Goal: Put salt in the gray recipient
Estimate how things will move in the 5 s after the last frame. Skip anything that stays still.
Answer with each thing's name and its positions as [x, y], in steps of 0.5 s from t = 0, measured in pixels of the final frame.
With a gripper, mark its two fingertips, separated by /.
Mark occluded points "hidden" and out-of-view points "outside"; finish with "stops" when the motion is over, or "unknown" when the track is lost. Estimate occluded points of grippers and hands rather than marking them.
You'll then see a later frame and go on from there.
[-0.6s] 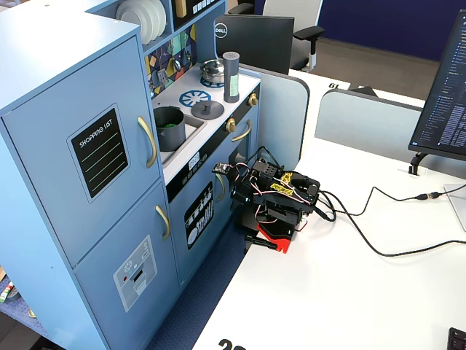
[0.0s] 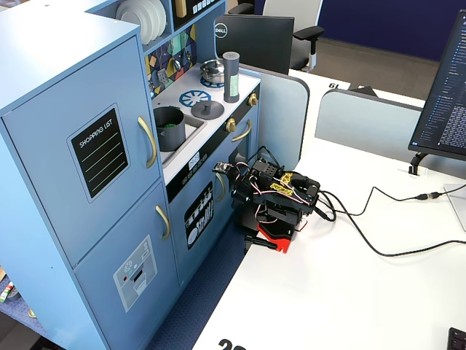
gray salt shaker: [231, 77] [231, 77] [231, 77] [231, 77] [230, 77] [225, 72] [205, 67] [185, 82] [173, 90] [169, 100] [166, 102]
black robot gripper: [231, 209]/[233, 208] [234, 153]/[240, 150] [234, 105]/[245, 101] [223, 92]/[240, 87] [214, 80]/[236, 74] [211, 69]/[229, 68] [192, 63]/[208, 68] [173, 73]/[185, 85] [161, 76]/[167, 96] [157, 88]/[160, 109] [153, 87]/[156, 110]

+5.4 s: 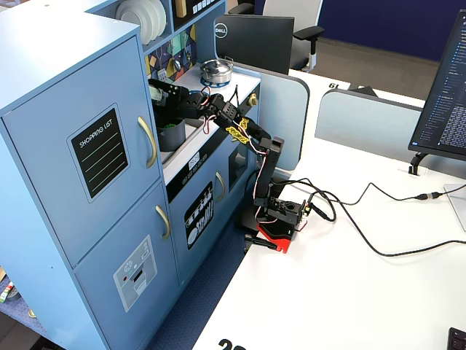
gray salt shaker: [161, 96] [161, 91] [191, 65] [224, 56] [228, 70] [229, 75] stops
black robot gripper: [149, 80]/[152, 105] [148, 76]/[153, 100] [179, 59]/[193, 68] [212, 56]/[229, 53] [217, 66]/[233, 65] [218, 72]/[235, 71] [218, 75]/[236, 73] [214, 80]/[236, 77] [218, 115]/[235, 112] [223, 157]/[234, 155] [228, 200]/[232, 198]

